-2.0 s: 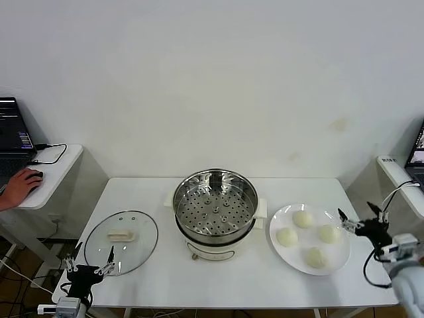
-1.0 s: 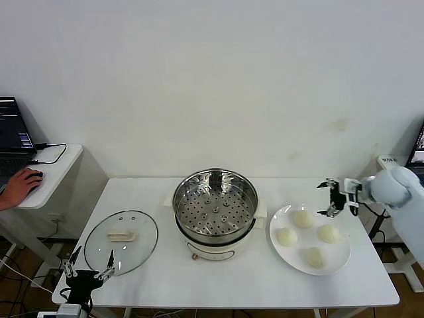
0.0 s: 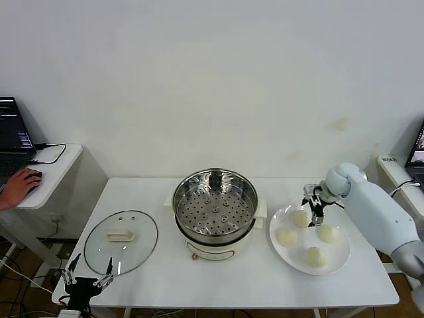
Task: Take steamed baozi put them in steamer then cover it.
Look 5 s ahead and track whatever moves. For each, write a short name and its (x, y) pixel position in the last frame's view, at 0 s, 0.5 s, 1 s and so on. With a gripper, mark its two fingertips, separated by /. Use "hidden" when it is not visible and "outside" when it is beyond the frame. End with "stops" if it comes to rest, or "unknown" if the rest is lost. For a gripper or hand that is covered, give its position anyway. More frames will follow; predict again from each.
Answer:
white baozi: (303, 219) (303, 219) (302, 218) (301, 207) (289, 183) (250, 169) (217, 167) (215, 176) (214, 185) (214, 189) (213, 190)
robot's left gripper: (80, 254)/(111, 257) (82, 254)/(113, 257) (83, 254)/(114, 257) (85, 252)/(116, 256) (81, 248)/(112, 252) (77, 246)/(109, 248) (76, 248)/(108, 251) (77, 248)/(109, 251) (78, 251)/(110, 253) stops
robot's right gripper: (303, 207)/(308, 227) (301, 209)/(305, 229) (303, 210)/(306, 227) (306, 201)/(308, 217) (281, 168)/(284, 184) (232, 155)/(243, 170) (209, 166)/(226, 176) (208, 176)/(226, 183) (206, 186)/(223, 192) (204, 185)/(222, 194) (208, 169)/(228, 184)

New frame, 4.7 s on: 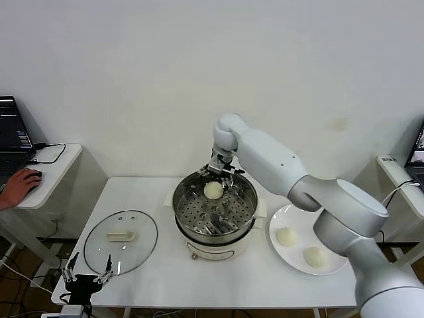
white baozi: (287, 237) (287, 237) (287, 237) (287, 237) (287, 237) (287, 237) (287, 237) (286, 236) (290, 227) (282, 199) (254, 185)
robot's right gripper: (204, 182)/(225, 192) (219, 155)/(236, 173) (272, 156)/(279, 179) (302, 191)/(306, 214) (299, 215)/(304, 238) (289, 223)/(294, 246) (286, 227)/(291, 248) (287, 229)/(290, 247) (293, 220)/(296, 236) (283, 184)/(286, 201) (249, 175)/(253, 192)

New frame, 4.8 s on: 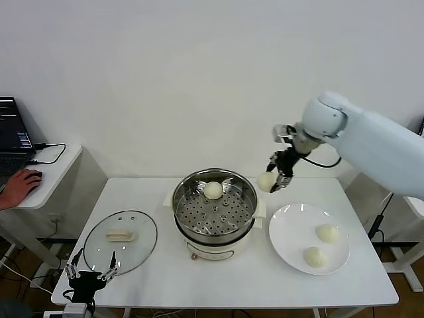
white baozi: (267, 182) (233, 190) (208, 197) (195, 203) (192, 208) stops
robot's left gripper: (83, 248)/(114, 251) (83, 247)/(115, 250) (87, 244)/(118, 247) (88, 245)/(119, 248) (88, 246)/(119, 249) (90, 245)/(121, 249) (91, 250)/(122, 253) (93, 254)/(124, 258) (95, 256)/(125, 260) (98, 258)/(128, 262) (98, 259)/(128, 263)
robot's right gripper: (263, 175)/(267, 192) (227, 183)/(231, 199) (207, 192)/(210, 208) (195, 198)/(198, 214) (196, 193)/(199, 214) (229, 170)/(235, 193) (287, 189)/(294, 213) (311, 220)/(318, 244) (315, 238)/(322, 262) (316, 247)/(322, 271) (315, 249)/(321, 270)

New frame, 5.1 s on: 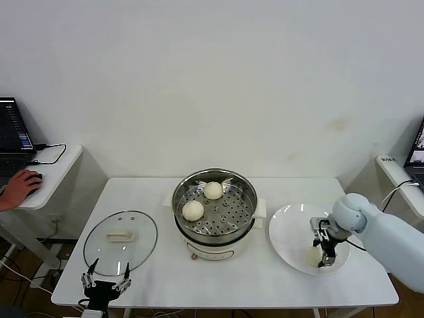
white baozi: (315, 256) (315, 243) (289, 202) (248, 176) (232, 186) (222, 204) (213, 221) (214, 223) stops
robot's left gripper: (98, 258)/(128, 263) (99, 257)/(129, 261) (93, 255)/(124, 258) (88, 254)/(119, 256) (85, 252)/(117, 254) (85, 252)/(116, 253) (86, 251)/(117, 253) (88, 252)/(119, 254) (89, 252)/(120, 254) (97, 250)/(127, 253) (100, 254)/(130, 258)
robot's right gripper: (316, 250)/(320, 268) (317, 238)/(320, 254) (287, 192)/(292, 207) (241, 165)/(252, 179) (218, 179)/(234, 188) (206, 207)/(223, 212) (205, 220)/(223, 224) (204, 225)/(225, 229) (207, 197)/(232, 208) (252, 166)/(265, 189) (312, 183)/(317, 206)

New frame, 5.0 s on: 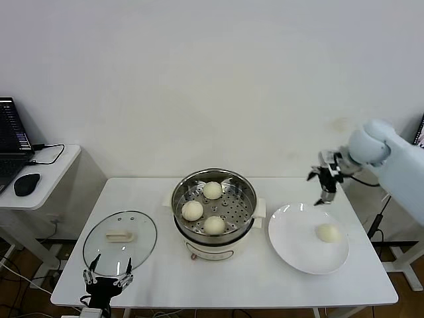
white baozi: (328, 233) (328, 233) (328, 233) (328, 230) (329, 225) (329, 220) (302, 202) (268, 180) (243, 187) (233, 197) (233, 200)
robot's left gripper: (100, 254)/(130, 258) (98, 258)/(128, 262) (100, 260)/(130, 264) (100, 262)/(129, 266) (101, 262)/(130, 266) (102, 260)/(131, 264) (99, 254)/(129, 258) (92, 248)/(123, 252) stops
robot's right gripper: (312, 183)/(317, 206) (328, 209)/(334, 232) (326, 219)/(332, 240) (324, 222)/(330, 243) (327, 226)/(332, 244) (330, 218)/(333, 234) (309, 188)/(312, 205) (267, 169)/(272, 186) (240, 181)/(246, 198) (233, 192)/(239, 208) (234, 194)/(238, 210)

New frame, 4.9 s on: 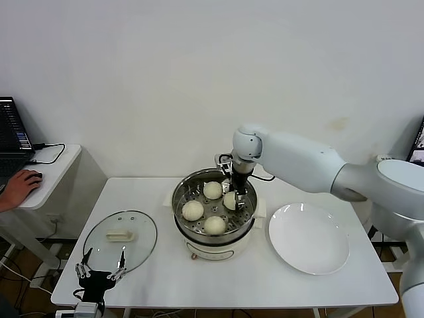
robot's left gripper: (92, 248)/(123, 251) (93, 247)/(123, 250) (93, 244)/(125, 246) (91, 242)/(123, 243) (89, 238)/(121, 239) (86, 232)/(117, 234) (97, 221)/(119, 233) (107, 226)/(116, 241) (105, 223)/(110, 239) (107, 221)/(112, 237) (111, 217)/(116, 233)
robot's right gripper: (233, 194)/(238, 210) (234, 183)/(238, 204) (243, 130)/(235, 152) (298, 108)/(276, 123) (336, 139)/(310, 144) (352, 185)/(326, 184) (360, 198)/(334, 195) (367, 204)/(340, 200) (370, 209)/(343, 205) (371, 213)/(344, 208) (370, 215)/(343, 210)

